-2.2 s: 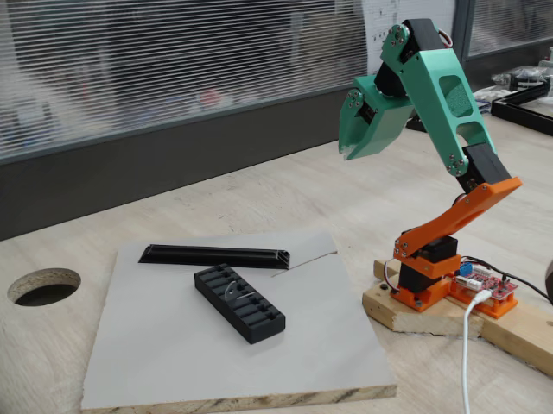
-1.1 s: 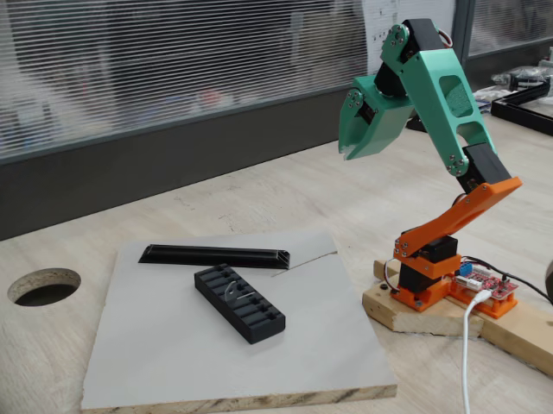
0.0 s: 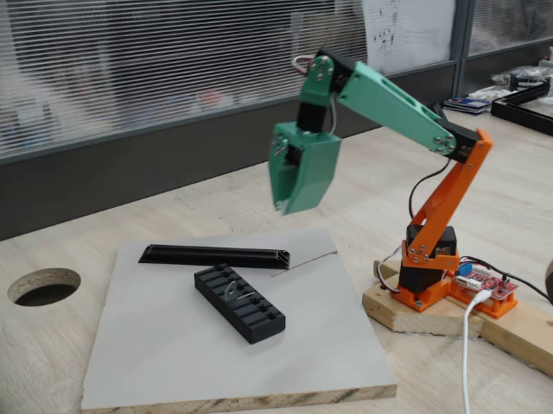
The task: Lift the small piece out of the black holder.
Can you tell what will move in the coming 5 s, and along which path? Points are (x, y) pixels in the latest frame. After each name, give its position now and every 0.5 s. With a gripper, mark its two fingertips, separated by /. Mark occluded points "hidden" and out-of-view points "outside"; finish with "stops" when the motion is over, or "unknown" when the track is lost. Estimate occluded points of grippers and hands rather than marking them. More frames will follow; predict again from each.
gripper: (302, 220)/(303, 221) (275, 241)/(276, 242) (243, 273)/(244, 274) (235, 283)/(248, 298) (243, 307)/(256, 322) (219, 307)/(232, 324) (220, 308)/(232, 325) (227, 311)/(239, 327) (230, 308)/(241, 324) (231, 310)/(242, 326) (231, 309)/(236, 317)

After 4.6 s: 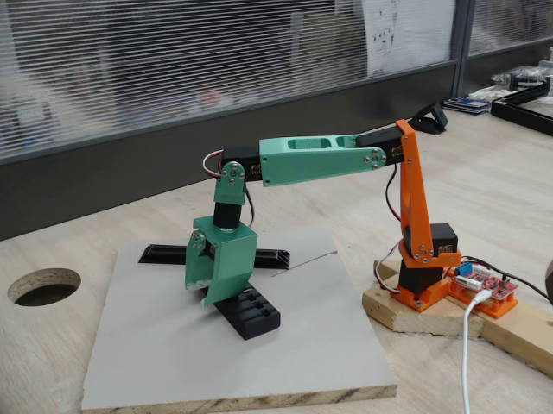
small metal bracket: (233, 289) (233, 289) (233, 289) (232, 279) (234, 241) (237, 203) (241, 173) (247, 172) (254, 171) (260, 174) (264, 189)
gripper: (231, 310)/(242, 326) (231, 308)/(233, 311) (233, 303)/(233, 303) (228, 285)/(228, 285) (225, 276)/(225, 276) (220, 228)/(220, 228) (237, 159)/(237, 159) (246, 142)/(246, 142) (246, 143)/(246, 143) (252, 188)/(252, 188) (253, 191)/(253, 191)

